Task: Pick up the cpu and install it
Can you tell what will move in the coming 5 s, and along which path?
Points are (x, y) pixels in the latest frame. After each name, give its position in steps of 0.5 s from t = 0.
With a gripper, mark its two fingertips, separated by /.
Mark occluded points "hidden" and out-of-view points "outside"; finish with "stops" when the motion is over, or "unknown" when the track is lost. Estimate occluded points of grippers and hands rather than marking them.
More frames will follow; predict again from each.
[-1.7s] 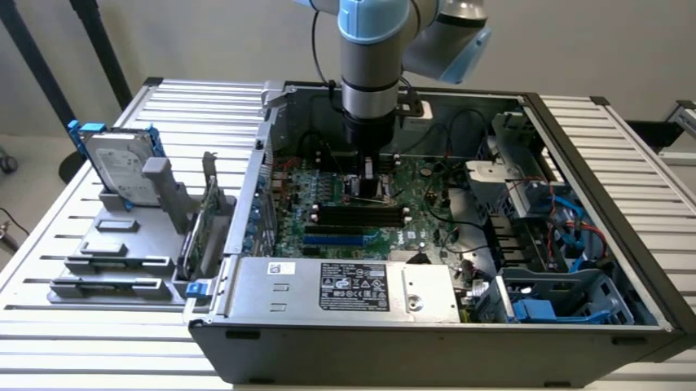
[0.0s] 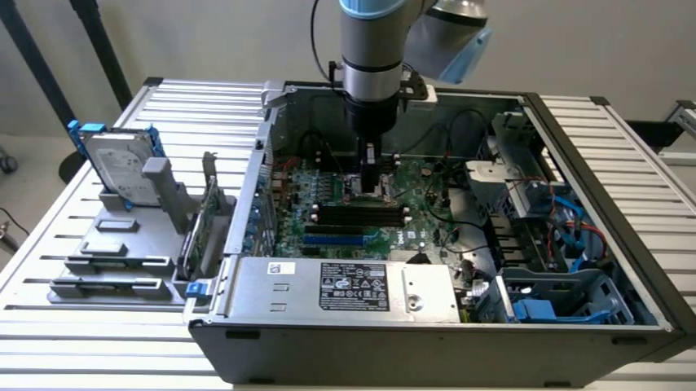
gripper: (367, 192)/(366, 168) (362, 188)/(361, 165) (354, 181)/(353, 165) (346, 173)/(346, 168) (342, 170)/(342, 170) (342, 170)/(342, 170) (342, 170)/(342, 170) (342, 170)/(342, 170) (344, 170)/(344, 170) (357, 169)/(357, 168) (371, 165)/(371, 164)

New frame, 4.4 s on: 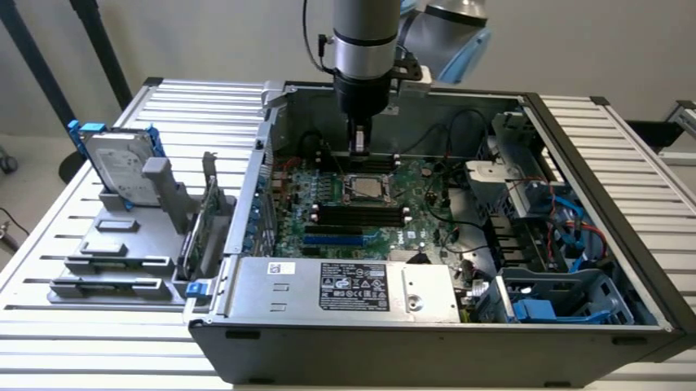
gripper: (354, 169)/(354, 169) (368, 165)/(368, 165) (381, 163)/(381, 163) (394, 164)/(394, 163) (406, 164)/(406, 164) (417, 164)/(417, 164) (427, 166)/(427, 165) (430, 170)/(430, 169) (433, 173)/(433, 172) stops

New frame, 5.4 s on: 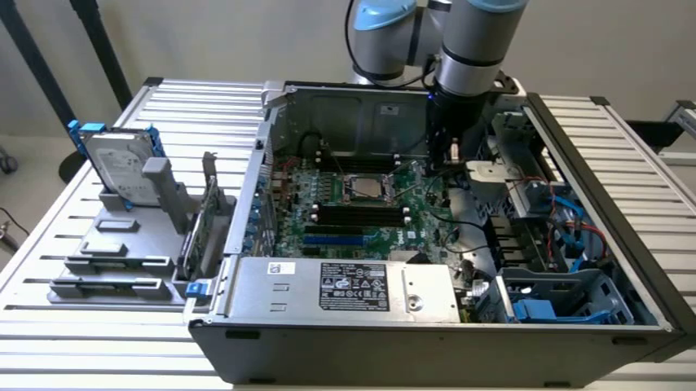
metal CPU socket load plate: (405, 180) (403, 179) (402, 178) (398, 177) (394, 176) (389, 175) (374, 182) (367, 187) stops
gripper: (431, 176)/(431, 176) (429, 177)/(429, 177) (422, 176)/(421, 176) (417, 175)/(417, 174) (412, 172)/(412, 172) (404, 169)/(404, 169) (391, 168)/(391, 167) (377, 167)/(377, 167) (364, 167)/(364, 167) (353, 166)/(353, 166) (347, 169)/(347, 169)

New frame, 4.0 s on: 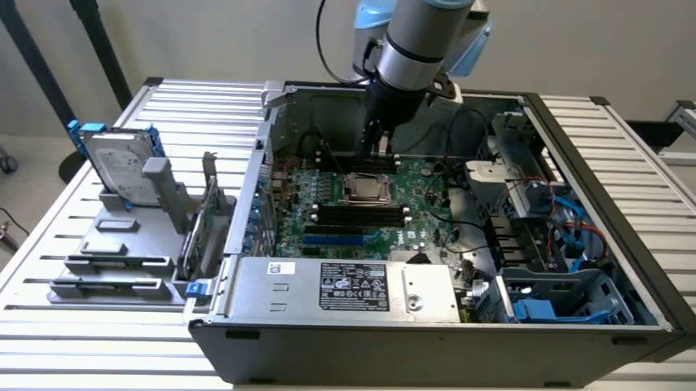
gripper: (364, 167)/(364, 167) (353, 166)/(353, 166) (347, 169)/(347, 169) (346, 173)/(346, 173) (345, 177)/(345, 177) (345, 181)/(345, 181) (345, 185)/(345, 184) (344, 185)/(344, 185) (343, 181)/(343, 181) (342, 179)/(342, 178) (337, 177)/(337, 177)

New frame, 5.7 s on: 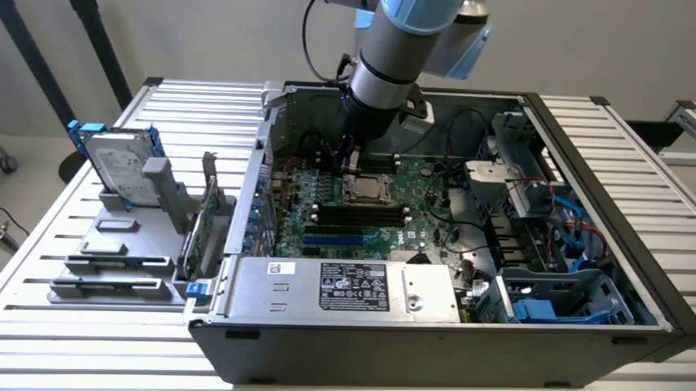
gripper: (336, 177)/(336, 176) (336, 177)/(336, 176) (336, 177)/(336, 176) (327, 174)/(327, 174) (316, 169)/(316, 169) (312, 164)/(312, 164) (311, 161)/(311, 160) (313, 159)/(313, 159) (315, 158)/(315, 158) stops

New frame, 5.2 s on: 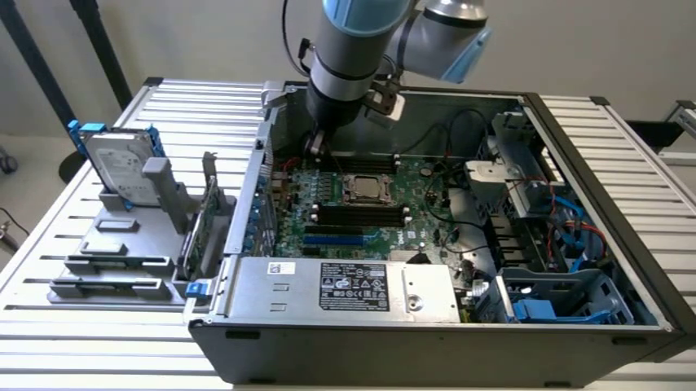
thin metal socket lever: (335, 160) (335, 160) (335, 160) (336, 159) (337, 159) (338, 158) (340, 157) (343, 156) (347, 156) (351, 158) (357, 161)
gripper: (319, 152)/(320, 152) (318, 149)/(318, 149) (320, 149)/(320, 148) (322, 149)/(323, 148) (324, 150)/(324, 150) (327, 152)/(327, 151) (329, 151)/(330, 151) (334, 149)/(334, 149) (339, 149)/(339, 149) (344, 150)/(344, 149) (348, 152)/(348, 152)

